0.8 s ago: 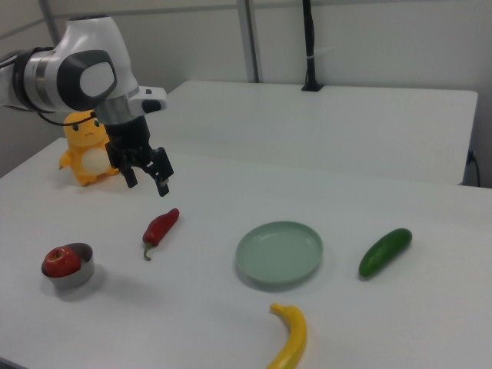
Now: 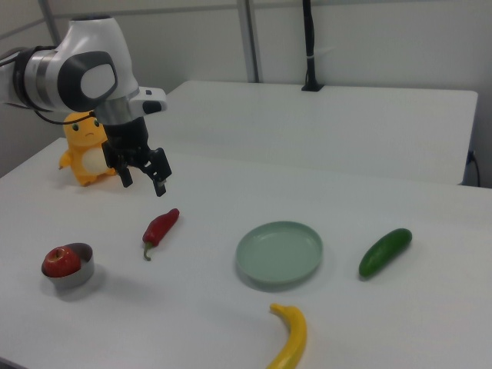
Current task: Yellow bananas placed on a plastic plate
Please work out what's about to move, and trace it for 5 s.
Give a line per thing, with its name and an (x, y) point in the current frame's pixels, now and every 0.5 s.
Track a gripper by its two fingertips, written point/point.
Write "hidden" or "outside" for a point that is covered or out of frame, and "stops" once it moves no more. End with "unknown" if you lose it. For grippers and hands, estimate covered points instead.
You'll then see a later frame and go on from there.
yellow banana: (294, 341) (294, 341) (294, 341) (294, 341) (294, 341) (294, 341) (294, 341) (295, 340) (298, 338) (297, 322) (284, 263)
gripper: (160, 193)/(129, 185) (162, 206)/(132, 198) (221, 254)/(190, 248) (272, 305)/(236, 295) (300, 331)/(260, 321) (304, 341)/(266, 332) (309, 352)/(273, 343) (303, 356)/(289, 353) (304, 359)/(292, 357) (310, 324)/(298, 320) (292, 258)/(281, 254)

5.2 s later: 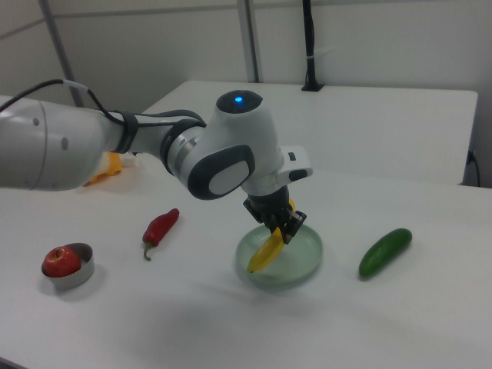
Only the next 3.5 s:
yellow banana: (278, 234) (281, 240) (283, 244) (285, 248) (287, 251) stops
gripper: (286, 240)/(276, 236) (288, 246)/(278, 242) (293, 248)/(277, 242) (300, 239)/(267, 228) (277, 200)/(241, 187) (242, 188)/(209, 174) (197, 180)/(163, 170) (177, 182)/(144, 174)

